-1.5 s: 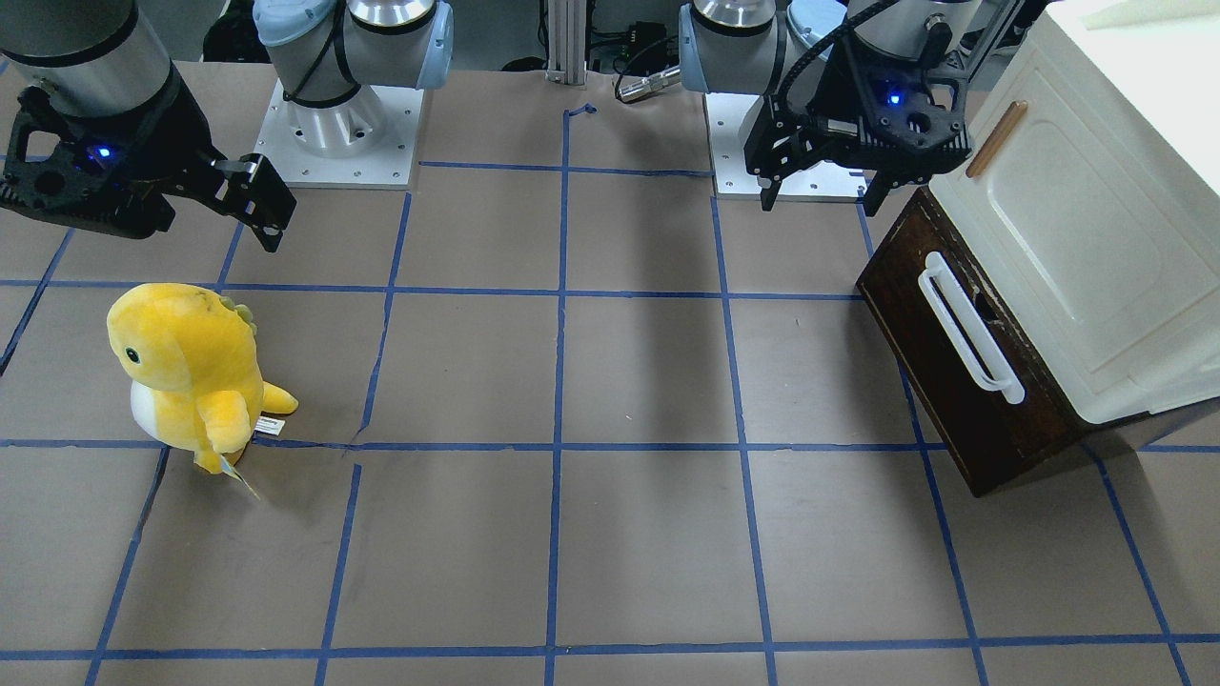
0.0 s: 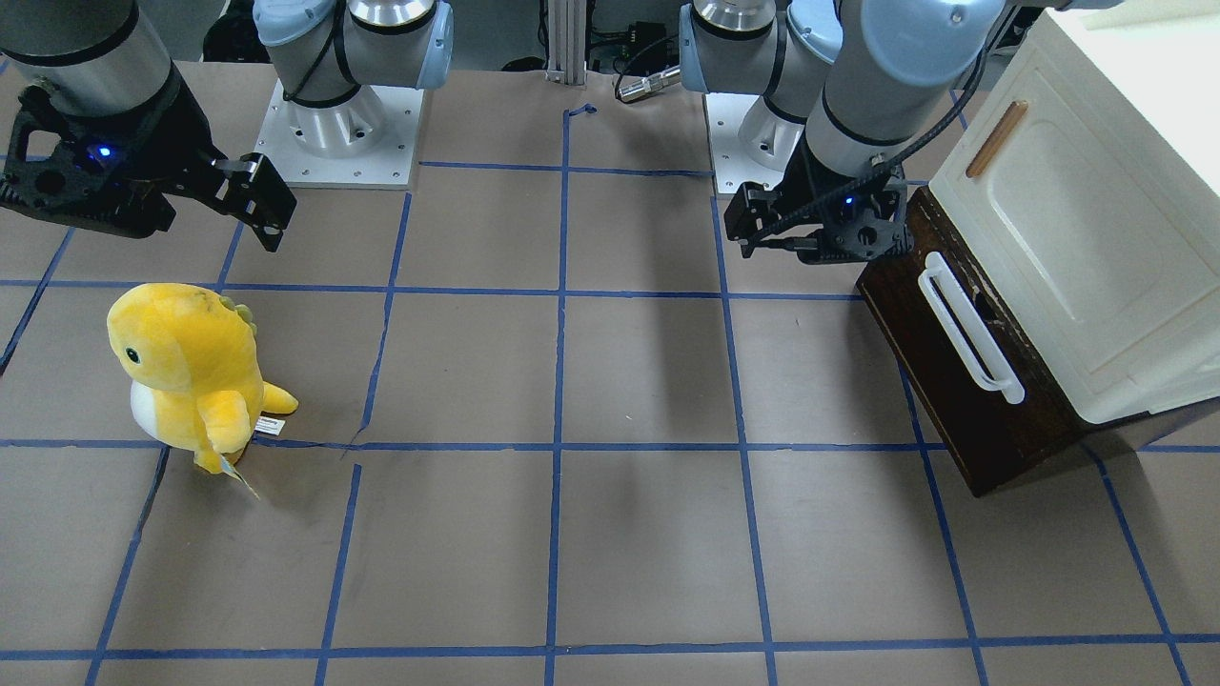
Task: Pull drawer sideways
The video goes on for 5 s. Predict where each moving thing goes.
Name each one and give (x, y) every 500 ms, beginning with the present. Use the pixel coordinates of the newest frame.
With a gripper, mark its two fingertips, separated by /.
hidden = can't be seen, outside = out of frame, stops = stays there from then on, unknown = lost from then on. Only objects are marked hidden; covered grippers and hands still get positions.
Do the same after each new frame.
dark wooden drawer with white handle: (1029, 330) (1029, 330) (1029, 330) (1029, 330) (1029, 330) (1029, 330) (1027, 330) (1023, 331) (1017, 332) (1005, 334) (993, 337)
robot's left gripper: (828, 245)/(748, 251) (823, 275)/(747, 290) (863, 288)/(792, 302) (910, 291)/(851, 308) (956, 302)/(903, 322) (975, 308)/(930, 325) (964, 313)/(950, 318) (959, 314)/(946, 319) (955, 315)/(941, 320) (942, 319)/(940, 320) (935, 321)/(934, 321)

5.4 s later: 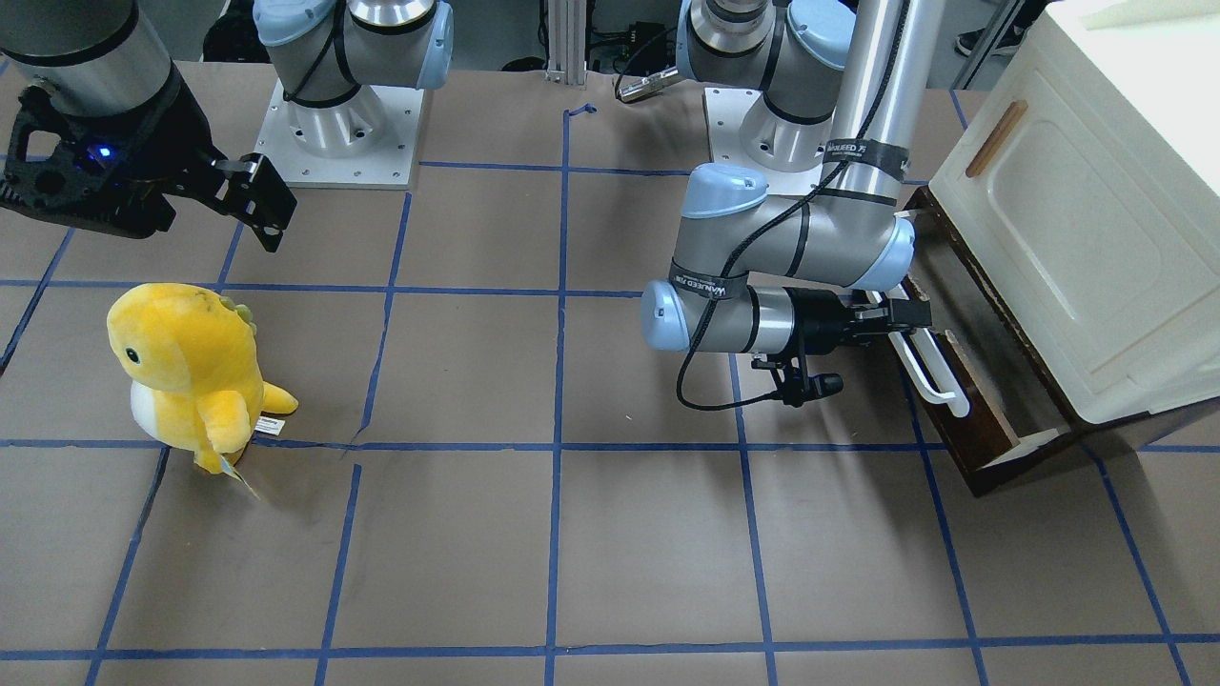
dark wooden drawer with white handle: (982, 339) (976, 340) (969, 342) (959, 343) stops
robot's left gripper: (927, 324)/(925, 325) (921, 326)/(919, 327) (913, 329)/(912, 329) (903, 328)/(901, 328) (900, 327)/(899, 328) (900, 327)/(896, 328) (901, 310)/(864, 323) (855, 288)/(789, 314) (794, 247)/(711, 269) (825, 210)/(734, 213) (862, 234)/(769, 234)

